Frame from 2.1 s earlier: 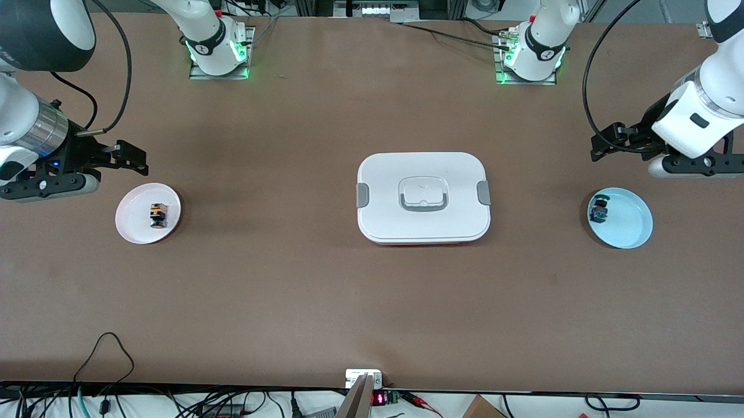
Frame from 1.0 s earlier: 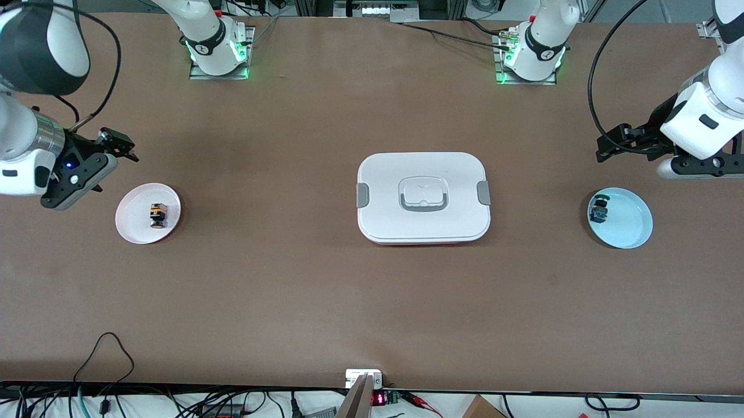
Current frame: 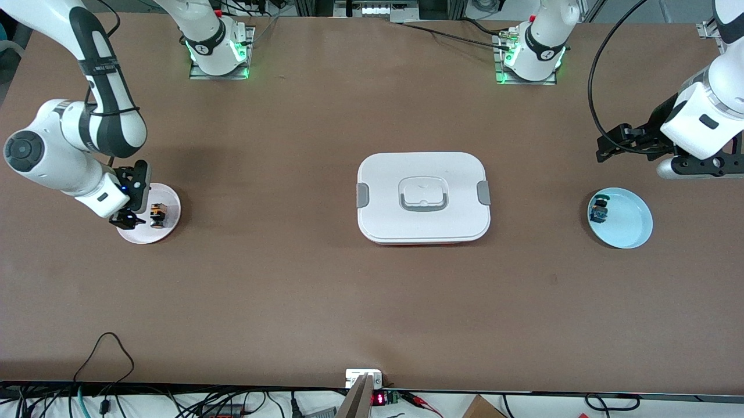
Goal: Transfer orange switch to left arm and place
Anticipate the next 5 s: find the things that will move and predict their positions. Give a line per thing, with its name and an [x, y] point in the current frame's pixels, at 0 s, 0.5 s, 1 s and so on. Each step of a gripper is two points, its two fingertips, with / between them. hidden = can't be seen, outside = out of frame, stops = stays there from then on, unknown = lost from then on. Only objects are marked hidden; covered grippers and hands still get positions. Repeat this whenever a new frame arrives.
orange and black switch: [158, 215] [158, 215] [158, 215] [158, 215] [156, 214] [158, 211] [188, 197] [280, 168] [350, 146] [390, 130] [414, 123]
robot's left gripper: [600, 157]/[646, 157] [599, 157]/[645, 156] [599, 156]/[645, 155] [599, 156]/[645, 155] [598, 152]/[643, 151] [598, 149]/[644, 148] [602, 150]/[647, 148] [602, 150]/[647, 149] [556, 137]/[590, 140] [520, 116]/[530, 130] [500, 121]/[493, 141]
robot's right gripper: [140, 221]/[145, 190] [150, 231]/[153, 202] [153, 229]/[156, 200] [154, 227]/[157, 199] [157, 225]/[159, 205] [150, 221]/[152, 200] [190, 208]/[189, 183] [286, 181]/[286, 153] [356, 162]/[358, 130] [397, 149]/[399, 115] [419, 139]/[422, 104]

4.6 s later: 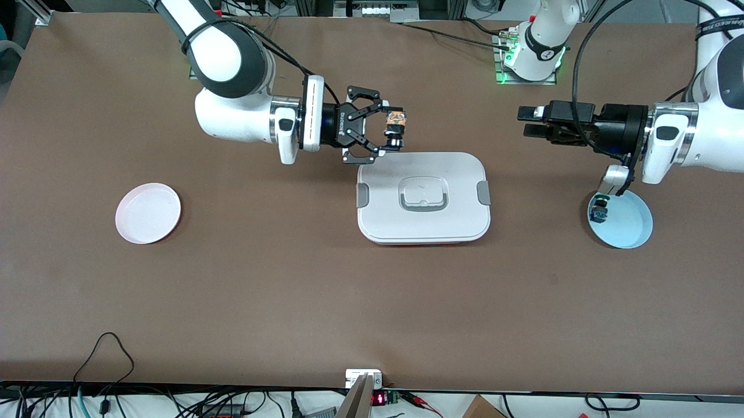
orange and black switch: [395, 128] [418, 122] [433, 118] [438, 117] [441, 116] [443, 116] [461, 127] [478, 138] [504, 155] hidden hidden
robot's left gripper: [520, 114]/[525, 129] [488, 122]/[481, 142] [464, 120]/[458, 137] [445, 118]/[442, 134] [433, 118]/[432, 125] [434, 116]/[433, 123] [437, 118]/[436, 126] [461, 127]/[465, 136] [498, 152]/[507, 161] [550, 177]/[561, 186] [609, 198]/[618, 210]
robot's right gripper: [400, 147]/[403, 113] [423, 138]/[425, 103] [441, 138]/[444, 102] [444, 136]/[447, 100] [445, 135]/[449, 99] [446, 134]/[450, 97] [425, 152]/[429, 103] [325, 177]/[325, 127] [228, 166]/[232, 119] [147, 158]/[171, 122] [106, 163]/[147, 139]

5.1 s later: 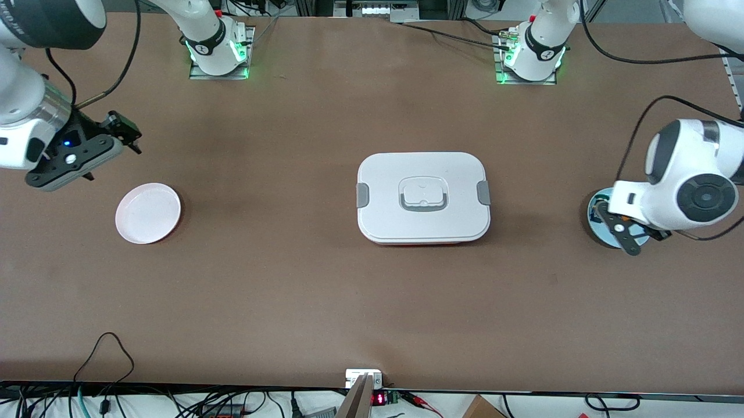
robot's left gripper: [627, 207]/[636, 220] [657, 218]/[662, 231] [640, 219]/[645, 231] [629, 222]/[632, 234] [630, 222]/[634, 234] [629, 216]/[637, 242] [643, 201]/[655, 234] [638, 170]/[657, 204] [622, 157]/[653, 183] [596, 157]/[640, 168] [620, 170]/[668, 169]
robot's right gripper: [92, 175]/[135, 151] [95, 163]/[138, 151] [100, 157]/[143, 152] [99, 157]/[142, 152] [94, 157]/[138, 152] [94, 157]/[138, 152] [93, 158]/[138, 153] [93, 164]/[137, 159] stops

